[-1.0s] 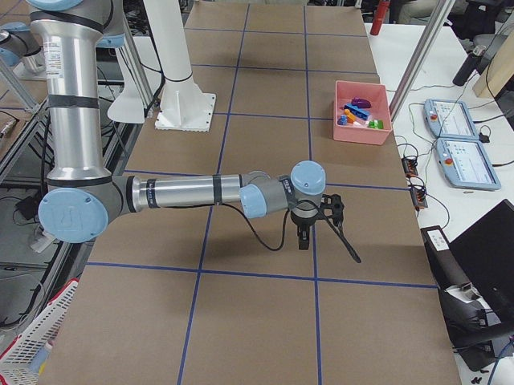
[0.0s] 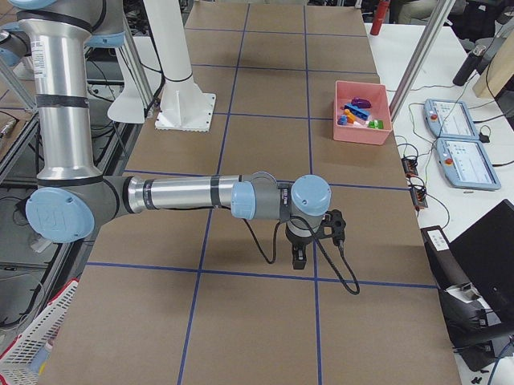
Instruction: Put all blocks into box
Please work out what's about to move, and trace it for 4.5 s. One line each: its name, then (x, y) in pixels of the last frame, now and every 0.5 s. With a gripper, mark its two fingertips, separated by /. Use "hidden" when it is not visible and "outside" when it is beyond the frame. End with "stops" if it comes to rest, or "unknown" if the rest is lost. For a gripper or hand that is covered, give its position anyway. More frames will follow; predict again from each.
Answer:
robot's right gripper: (295, 234)/(296, 262) (293, 238)/(293, 267) (285, 240)/(285, 270) stops

